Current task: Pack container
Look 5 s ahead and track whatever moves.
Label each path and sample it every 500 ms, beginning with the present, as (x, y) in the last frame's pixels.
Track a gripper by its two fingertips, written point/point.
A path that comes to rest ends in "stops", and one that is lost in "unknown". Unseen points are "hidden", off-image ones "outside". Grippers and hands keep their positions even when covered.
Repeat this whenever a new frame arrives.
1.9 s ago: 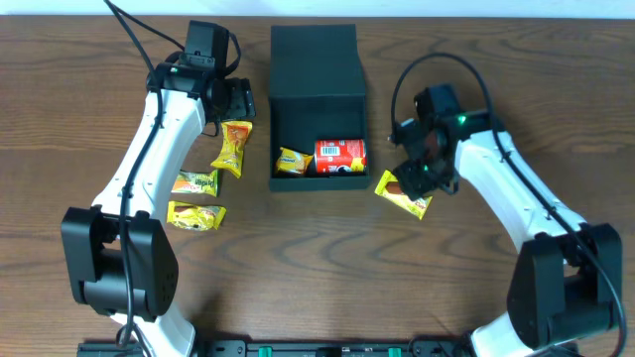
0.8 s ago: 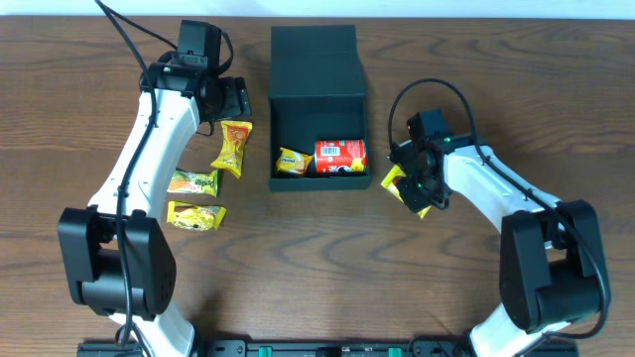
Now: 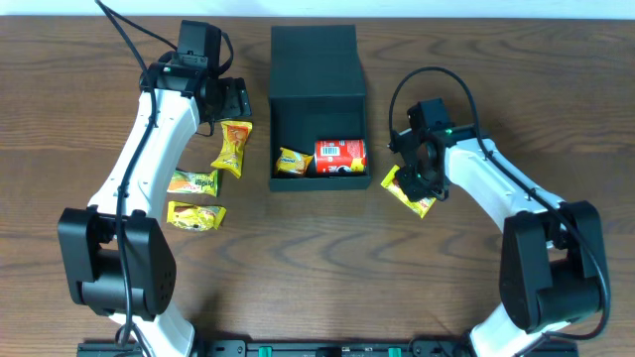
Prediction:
yellow chocolate snack packet: (409, 191) (409, 191) (406, 178) (390, 110) (356, 110) (344, 113) (348, 118) (342, 126) stops
robot's left gripper: (198, 108)/(241, 102) (198, 108)/(241, 102) (198, 111)/(241, 105) (197, 115)/(240, 107) (197, 119)/(240, 110) (196, 119)/(241, 110) (196, 119)/(241, 110) (196, 119)/(241, 110) (198, 115)/(241, 106) (208, 144)/(247, 139) (229, 148)/(239, 148)
robot's right gripper: (410, 191)/(422, 185) (414, 190)/(417, 189) (417, 187)/(417, 187) (399, 104)/(399, 104) (353, 110)/(353, 110) (346, 112)/(346, 112) (354, 120)/(354, 120) (344, 117)/(361, 125) (366, 77)/(374, 78) (423, 71)/(454, 68) (425, 80)/(458, 76)

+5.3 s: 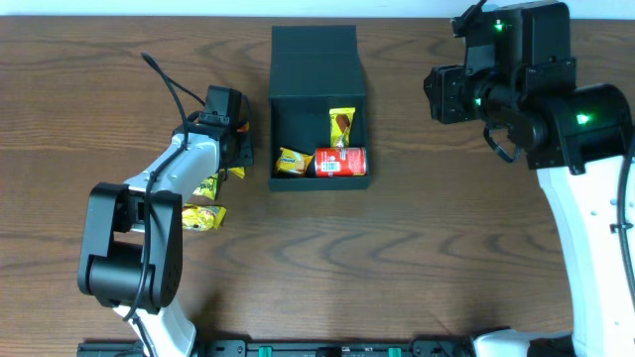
orange and yellow snack packet: (235, 149) (237, 133) (255, 108) (313, 116) (317, 122) (320, 129) stops
robot's left gripper: (228, 152)/(241, 151) (234, 148)/(235, 148) (247, 91)/(248, 91) (310, 124)/(311, 124) (311, 119)/(312, 118) (316, 131)/(316, 131) (324, 120)/(324, 120) (314, 124)/(334, 119) (279, 116)/(299, 114) (162, 207)/(182, 197) (192, 240)/(214, 218)
robot's right gripper: (426, 84)/(458, 80) (426, 84)/(458, 80) (431, 83)/(466, 79) (442, 79)/(488, 76) (442, 84)/(486, 81) (441, 86)/(483, 83) (441, 88)/(483, 85) (441, 88)/(483, 85) (439, 87)/(484, 84) (439, 89)/(485, 85) (438, 93)/(484, 88)

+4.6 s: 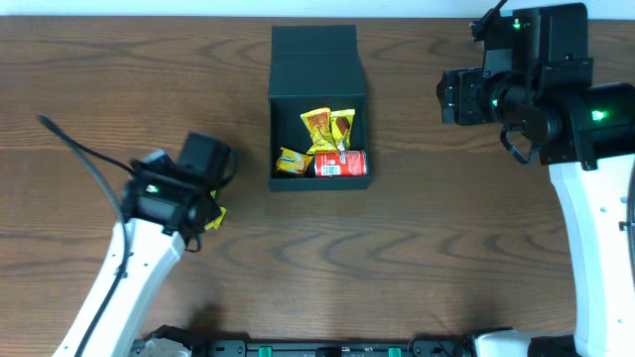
yellow chocolate snack packet: (195, 215) hidden (195, 215) (195, 215) (197, 214) (198, 213) hidden (304, 121) (303, 128) (304, 133) (305, 133)
robot's left gripper: (170, 221)/(191, 209) (195, 234)/(214, 211) (197, 232)/(207, 207) (195, 220)/(204, 199) (198, 222)/(205, 208) (199, 217)/(200, 216) (222, 141)/(223, 141) (293, 113)/(294, 113) (301, 135)/(302, 135) (299, 134)/(300, 134) (309, 136)/(310, 136)
robot's right gripper: (439, 90)/(485, 86) (438, 92)/(484, 88) (438, 94)/(484, 90) (438, 94)/(484, 90) (438, 94)/(484, 90) (437, 94)/(484, 90) (436, 96)/(485, 91) (444, 103)/(505, 95) (467, 115)/(538, 106) stops

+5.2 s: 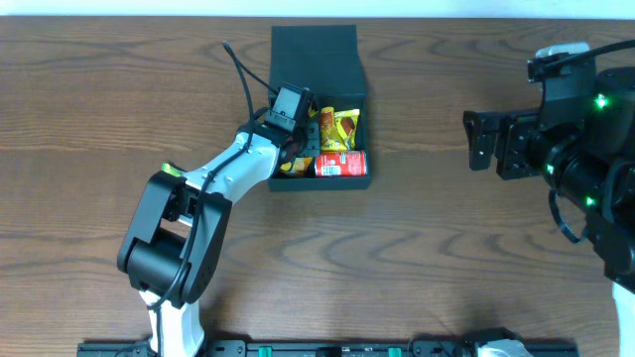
green snack packet: (189, 181) (189, 181) (189, 181) (189, 181) (189, 181) (189, 181) (189, 181) (189, 181) (188, 181) (195, 177) (220, 161)
robot's left gripper: (308, 137)/(315, 137) (299, 136)/(327, 138) (296, 83)/(342, 86) (211, 141)/(240, 129) (179, 180)/(202, 155) (184, 189)/(202, 166) (190, 191)/(204, 174) (189, 191)/(199, 178) (192, 184)/(192, 183) (191, 166)/(192, 166) (209, 112)/(220, 110)
robot's right gripper: (466, 115)/(538, 106) (466, 117)/(537, 108) (466, 118)/(537, 108) (464, 123)/(534, 113) (460, 126)/(529, 115) (460, 128)/(529, 116) (460, 131)/(529, 119) (460, 131)/(529, 119) (460, 127)/(529, 115) stops

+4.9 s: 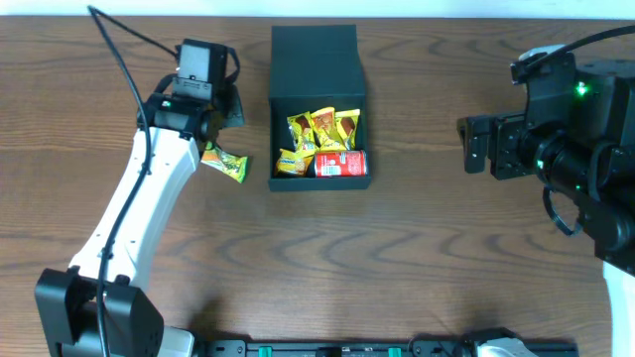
green snack packet: (220, 161) (218, 162) (219, 161) (220, 161) (221, 157) (221, 148) (261, 138) (292, 133) (291, 136) stops
robot's left gripper: (216, 103)/(217, 103) (209, 151)/(235, 137) (220, 163)/(239, 147) (222, 164)/(235, 153) (226, 165)/(232, 160) (229, 161)/(230, 160) (290, 85)/(291, 85) (296, 132)/(297, 132) (284, 141)/(296, 143) (279, 140)/(303, 144) (314, 128)/(315, 128)

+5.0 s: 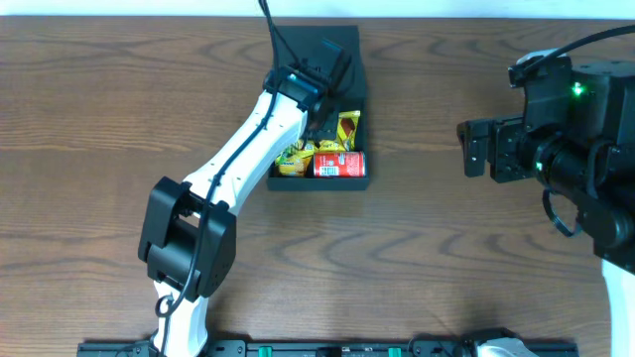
black box with hinged lid: (317, 108) (317, 108) (317, 108) (317, 108) (317, 108) (317, 108) (317, 108) (317, 108) (318, 101) (319, 96) (319, 95)
robot's left gripper: (314, 128)/(315, 128) (299, 156)/(300, 156) (304, 103)/(305, 103) (217, 72)/(217, 71) (243, 67)/(244, 66) (256, 76)/(256, 75) (259, 85)/(259, 84) (271, 78)/(271, 77) (275, 64)/(275, 63) (278, 49)/(278, 49) (275, 34)/(275, 34)
robot's right gripper: (460, 129)/(529, 117) (460, 131)/(528, 120) (464, 123)/(525, 111) (455, 77)/(455, 77) (414, 67)/(414, 67) (379, 75)/(379, 75) (367, 89)/(367, 89) (362, 90)/(362, 90) (355, 77)/(355, 77) (357, 69)/(357, 69) (366, 65)/(366, 65)

